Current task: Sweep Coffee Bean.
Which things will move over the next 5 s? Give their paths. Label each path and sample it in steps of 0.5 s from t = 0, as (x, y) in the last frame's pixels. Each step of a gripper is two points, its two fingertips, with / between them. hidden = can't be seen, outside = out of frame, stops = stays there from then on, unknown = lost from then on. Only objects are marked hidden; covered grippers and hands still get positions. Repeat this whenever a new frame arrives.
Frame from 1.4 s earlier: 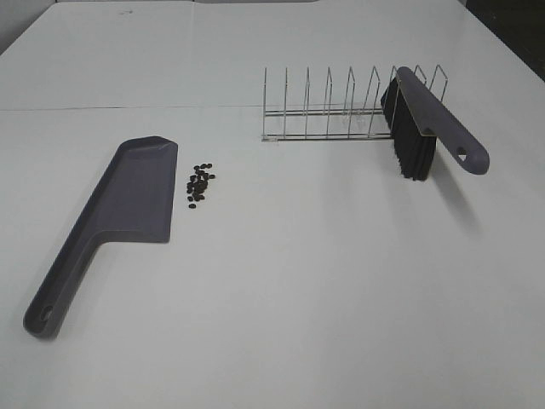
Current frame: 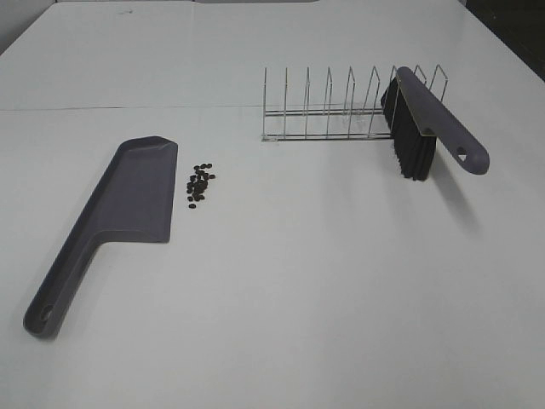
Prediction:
left gripper: outside outside outside outside outside outside outside outside outside (0, 239)/(66, 239) (22, 259)/(86, 259)

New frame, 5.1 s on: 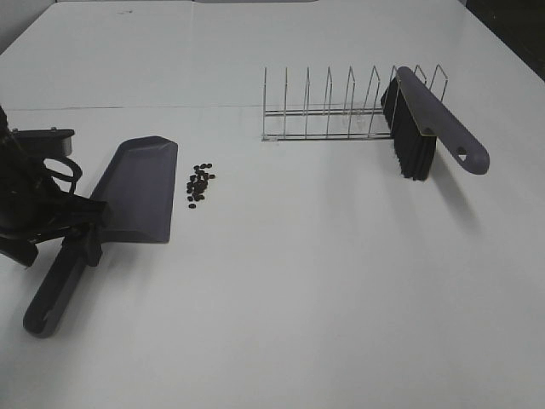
gray dustpan: (111, 220) (107, 224) (103, 229) (94, 188) (90, 175) stops
gray brush with black bristles: (427, 125) (427, 125) (427, 125) (427, 125) (427, 125) (427, 125) (427, 125) (427, 125) (427, 125) (435, 125) (458, 53)
left gripper: (30, 265)/(93, 265) (41, 273)/(86, 274) (51, 282)/(79, 283) (40, 245)/(69, 246) (36, 233)/(66, 234) stops
right gripper: outside outside outside outside outside outside outside (406, 72)/(453, 71) (405, 111)/(446, 108) (416, 120)/(441, 116) (436, 45)/(462, 40)

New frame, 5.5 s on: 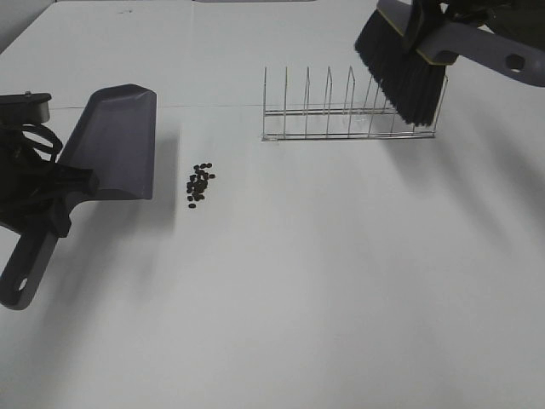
gray dustpan: (89, 179) (96, 198) (103, 217) (108, 230) stops
gray brush with black bristles: (434, 60) (379, 107) (323, 155) (256, 194) (209, 182) (242, 138) (264, 151) (251, 152) (306, 81) (395, 76) (466, 133)
pile of coffee beans: (198, 183) (198, 183) (198, 183) (177, 194) (125, 216) (102, 222) stops
left gripper: (34, 236)/(64, 237) (43, 254)/(72, 255) (51, 272)/(80, 273) (57, 284)/(86, 285) stops
right gripper: (408, 50)/(436, 43) (354, 99)/(382, 92) (301, 147)/(328, 140) (232, 187)/(260, 180) (179, 178)/(208, 168) (212, 137)/(238, 126) (238, 149)/(262, 139) (225, 151)/(250, 141) (275, 76)/(304, 66) (366, 70)/(395, 60) (441, 127)/(469, 118)

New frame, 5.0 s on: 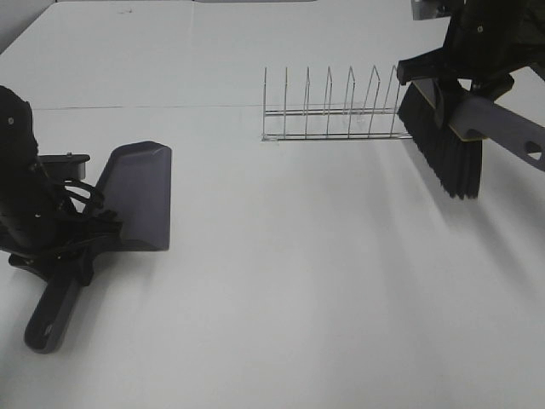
gray dustpan: (108, 230) (108, 230) (108, 230) (108, 230) (108, 230) (108, 230) (140, 225) (174, 219) (184, 218) stops
gray brush with black bristles: (466, 133) (457, 131) (455, 141) (443, 134) (433, 119) (421, 119) (422, 120) stops
pile of coffee beans: (102, 222) (102, 222) (102, 222) (102, 222) (102, 222) (102, 222) (133, 219) (166, 216) (177, 216) stops
left gripper: (57, 284)/(86, 285) (57, 284)/(86, 285) (57, 284)/(86, 285) (57, 284)/(86, 285) (57, 284)/(86, 285) (57, 284)/(86, 285) (89, 277)/(118, 278) (124, 269)/(151, 271) (129, 267)/(175, 267) (102, 211)/(163, 212) (0, 135)/(67, 136)
right gripper: (441, 127)/(469, 118) (430, 123)/(459, 114) (430, 139)/(457, 131) (419, 129)/(448, 123) (412, 113)/(440, 108) (400, 106)/(441, 104) (395, 94)/(445, 93) (392, 84)/(448, 82) (394, 84)/(452, 84) (402, 62)/(466, 59) outside

